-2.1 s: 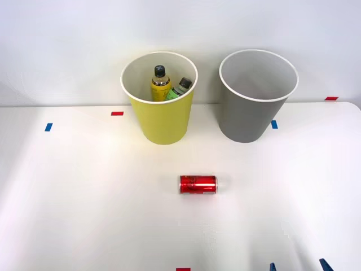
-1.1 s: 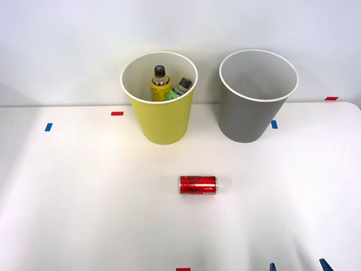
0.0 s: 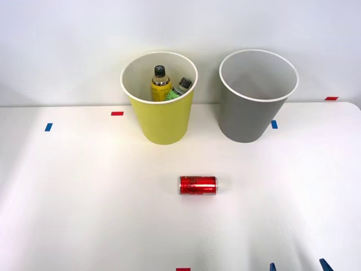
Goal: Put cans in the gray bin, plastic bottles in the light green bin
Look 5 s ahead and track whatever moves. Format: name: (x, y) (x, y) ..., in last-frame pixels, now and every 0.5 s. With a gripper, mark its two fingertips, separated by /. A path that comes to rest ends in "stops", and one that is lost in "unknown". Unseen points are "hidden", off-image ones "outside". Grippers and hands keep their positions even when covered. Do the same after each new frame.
robot's right gripper: (275, 266)/(320, 262) (275, 266)/(320, 262) (275, 266)/(320, 262) (275, 266)/(320, 262) (275, 266)/(320, 262) (275, 266)/(320, 262) (275, 266)/(320, 262) (277, 261)/(323, 251) (267, 239)/(306, 218) (251, 227)/(282, 199) (228, 211)/(252, 177)

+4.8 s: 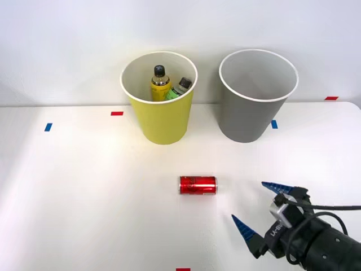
robot's right gripper: (235, 216)/(262, 186) (224, 217)/(242, 179) (216, 217)/(229, 179) (214, 218)/(218, 178) (202, 212)/(202, 173) (201, 200)/(193, 163) (214, 203)/(203, 166) (213, 217)/(201, 179) (203, 209)/(190, 173) (208, 210)/(196, 174) (206, 210)/(195, 174)

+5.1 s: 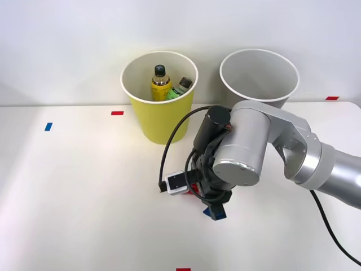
red soda can: (199, 185) (199, 185) (199, 185) (199, 185) (199, 185) (199, 184) (200, 181) (206, 176) (217, 169) (238, 161) (247, 132)
robot's right gripper: (205, 210)/(194, 173) (195, 210)/(187, 174) (195, 205)/(187, 170) (196, 203)/(188, 169) (193, 205)/(187, 171) (191, 198)/(187, 174) (190, 184)/(190, 183) (194, 178)/(194, 178) (208, 163)/(209, 163) (228, 155)/(228, 154) (237, 122)/(238, 121)

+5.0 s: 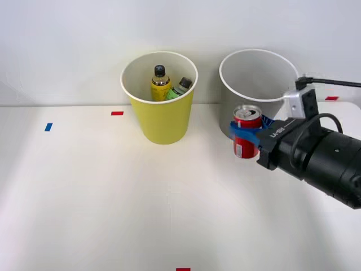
red soda can: (247, 132) (255, 83) (264, 52) (263, 43) (262, 43) hidden hidden hidden hidden hidden hidden
robot's right gripper: (237, 122)/(238, 121) (248, 72)/(248, 72) (263, 38)/(264, 38) (258, 31)/(259, 30) (251, 36)/(264, 32) (234, 41)/(269, 31) (241, 46)/(277, 39) (260, 64)/(299, 63) (281, 102)/(326, 99) (297, 133)/(342, 136) (300, 149)/(346, 153)

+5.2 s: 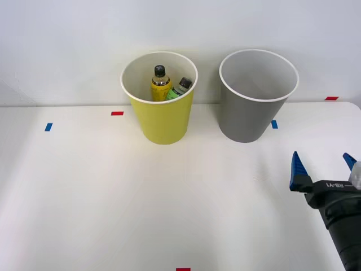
robot's right gripper: (298, 154)/(344, 156) (298, 159)/(345, 160) (296, 165)/(341, 170) (287, 175)/(327, 181) (278, 197)/(315, 202) (267, 217)/(309, 215) (271, 239)/(315, 241) (267, 241)/(312, 244) (265, 244)/(311, 246) stops

